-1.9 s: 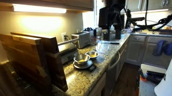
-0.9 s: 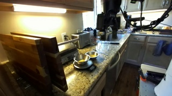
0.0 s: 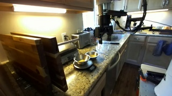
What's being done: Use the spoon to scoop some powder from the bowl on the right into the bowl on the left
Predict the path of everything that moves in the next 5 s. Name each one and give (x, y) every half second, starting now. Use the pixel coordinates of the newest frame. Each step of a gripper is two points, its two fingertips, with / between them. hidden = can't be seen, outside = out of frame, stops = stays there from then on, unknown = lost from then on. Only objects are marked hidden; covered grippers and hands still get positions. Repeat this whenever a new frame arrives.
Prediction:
gripper: (109, 41)/(101, 44) (109, 41)/(101, 45) (107, 43)/(101, 46) (106, 45)/(101, 48) (106, 45)/(101, 48) (105, 45)/(101, 49) (103, 47)/(99, 51) (102, 48)/(99, 51) (101, 49)/(97, 52) (100, 50)/(97, 53) (99, 51)/(97, 53)

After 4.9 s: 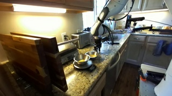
metal spoon: (99, 52) (99, 52) (99, 52) (99, 50) (98, 47) (99, 47) (100, 48) (100, 48) (99, 48) (97, 48) (96, 50)
gripper: (100, 51)/(97, 53) (99, 52)/(98, 52) (98, 52)/(98, 52) (99, 50)/(99, 50) (98, 47)/(98, 47) (99, 47)/(99, 47) (99, 49)/(99, 49) (99, 49)/(99, 49) (98, 50)/(98, 50) (96, 48)/(97, 48) (96, 49)/(96, 49)

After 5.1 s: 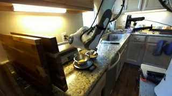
gripper: (96, 49)/(96, 49) (95, 51)/(96, 51) (95, 51)/(95, 51) (94, 49)/(94, 49) (94, 50)/(94, 50) (94, 50)/(94, 51) (95, 51)/(95, 51) (95, 53)/(95, 53) (95, 53)/(95, 53) (94, 51)/(94, 51) (94, 50)/(94, 50)

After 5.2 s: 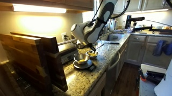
metal spoon: (95, 50) (95, 49) (94, 48) (91, 48) (89, 50) (87, 51) stops
gripper: (94, 50)/(95, 51) (94, 50)/(95, 50) (93, 48)/(93, 49) (90, 48)/(91, 49) (87, 50)/(88, 51) (86, 51)/(87, 52) (85, 51)/(86, 51) (86, 51)/(86, 51) (86, 50)/(87, 51) (86, 49)/(86, 50) (85, 49)/(85, 49)

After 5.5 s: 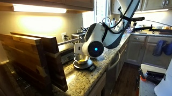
metal spoon: (86, 52) (86, 52) (85, 52) (85, 52) (85, 52) (85, 51) (86, 51) (87, 50) (90, 47) (91, 45) (92, 45)
gripper: (83, 49)/(84, 50) (82, 47)/(82, 48) (82, 46)/(82, 46) (82, 46)/(82, 47) (82, 50)/(82, 51) (82, 51)/(83, 51) (84, 51)/(84, 52) (86, 51)/(86, 52) (89, 47)/(89, 47) (91, 45)/(91, 46) (91, 46)/(91, 46)

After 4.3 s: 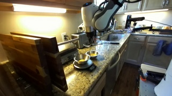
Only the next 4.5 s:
metal spoon: (91, 45) (91, 45) (92, 45) (95, 44) (97, 45) (98, 48) (98, 50) (99, 51) stops
gripper: (91, 45)/(91, 46) (91, 46)/(91, 46) (92, 45)/(92, 45) (95, 43)/(95, 44) (97, 45)/(96, 45) (97, 48)/(97, 48) (97, 49)/(97, 49) (98, 50)/(97, 50) stops

